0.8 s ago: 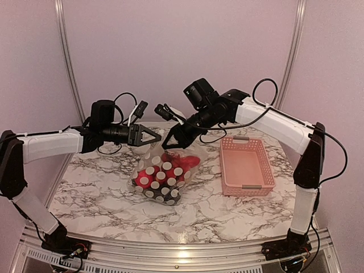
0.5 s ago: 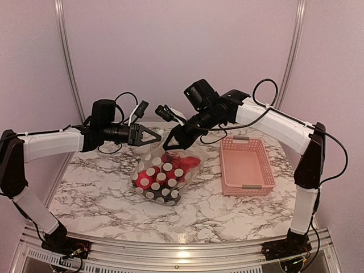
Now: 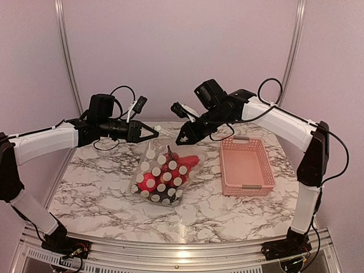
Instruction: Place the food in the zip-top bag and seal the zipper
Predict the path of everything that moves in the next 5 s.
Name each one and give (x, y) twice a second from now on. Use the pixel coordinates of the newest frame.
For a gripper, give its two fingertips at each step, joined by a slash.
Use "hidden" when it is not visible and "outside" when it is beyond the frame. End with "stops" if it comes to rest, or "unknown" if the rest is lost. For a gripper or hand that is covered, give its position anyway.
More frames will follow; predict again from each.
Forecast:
robot's left gripper: (157, 134)/(158, 134) (156, 135)/(156, 136) (157, 143)/(158, 143) (155, 144)/(156, 145) (155, 145)/(155, 145) (154, 144)/(155, 145) (154, 147)/(156, 149) (158, 149)/(158, 149) (159, 146)/(159, 146) (158, 144)/(158, 144) (151, 139)/(151, 139)
robot's right gripper: (177, 143)/(180, 142) (164, 135)/(169, 131) (159, 138)/(163, 133) (157, 140)/(158, 139) (156, 143)/(158, 140) (156, 144)/(157, 143) (155, 146)/(155, 145) (154, 142)/(154, 141) (158, 141)/(158, 140) (166, 143)/(166, 142) (184, 150)/(185, 149)

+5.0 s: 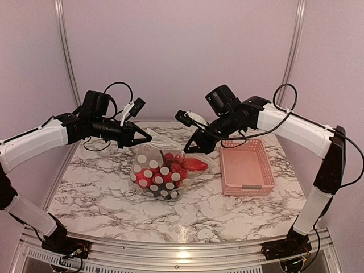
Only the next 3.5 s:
polka-dot zip-top bag of food: (167, 168) (166, 168) (164, 168) (155, 165) (160, 148) (170, 140) (170, 165) (165, 170)
robot's left gripper: (150, 138)/(150, 138) (146, 138)/(146, 138) (145, 140)/(145, 140) (143, 134)/(143, 134) (157, 114)/(157, 114) (163, 141)/(163, 141) (151, 159)/(157, 166) (132, 123)/(148, 121)
robot's right gripper: (186, 150)/(187, 149) (200, 159)/(201, 158) (208, 163)/(209, 161) (211, 164)/(213, 160) (214, 128)/(222, 124) (218, 130)/(226, 128) (213, 125)/(223, 123) (223, 96)/(241, 95)

